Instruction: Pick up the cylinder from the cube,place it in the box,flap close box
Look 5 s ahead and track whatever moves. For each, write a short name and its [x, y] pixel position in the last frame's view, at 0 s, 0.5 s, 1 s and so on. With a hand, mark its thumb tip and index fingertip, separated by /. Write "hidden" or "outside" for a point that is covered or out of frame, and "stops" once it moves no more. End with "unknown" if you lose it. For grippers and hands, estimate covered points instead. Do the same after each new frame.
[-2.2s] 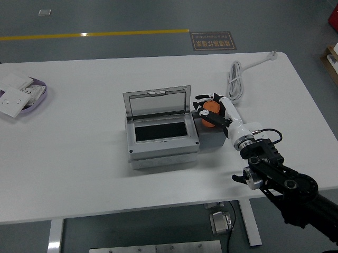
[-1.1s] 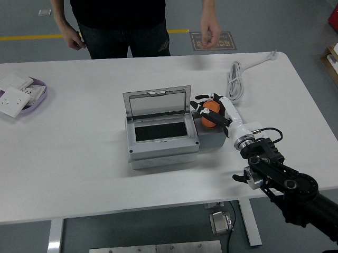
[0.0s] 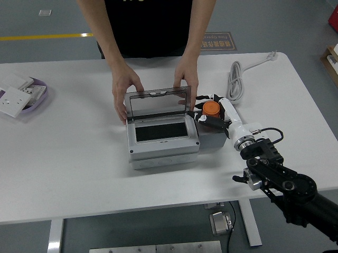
orange cylinder: [210, 114] [210, 114] [210, 114] [211, 109] [200, 105] [169, 116] [151, 123] [152, 127] [157, 131] stops
black and white robot hand: [187, 112]/[196, 98] [192, 113]/[196, 99] [196, 110]/[197, 101] [198, 103]/[197, 98] [186, 101]/[183, 95] [153, 118]/[148, 111] [136, 129]/[129, 123] [140, 135]/[132, 120] [138, 139]/[134, 120] [135, 118]/[135, 99] [144, 102]/[146, 86]

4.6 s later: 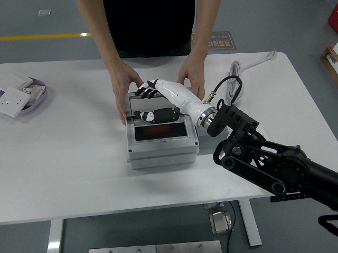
transparent hinged box lid: [158, 104] [158, 105] [159, 111] [161, 127] [161, 131] stops
black and white robot hand: [134, 113]/[136, 94] [146, 99]/[149, 83] [150, 115]/[151, 98] [151, 135]/[151, 118] [179, 109]/[181, 94] [221, 73]/[225, 63] [279, 51]/[282, 46] [296, 48]/[299, 43] [302, 46]/[304, 42] [304, 46]/[307, 41] [307, 45]/[310, 41]
human hand on the left: [143, 90]/[126, 118] [143, 91]/[126, 118] [144, 93]/[125, 120] [130, 87]/[114, 113] outside outside outside outside outside outside outside
human hand on the right: [179, 87]/[193, 112] [179, 88]/[192, 113] [180, 88]/[196, 109] [180, 87]/[194, 105] outside outside outside outside outside outside outside

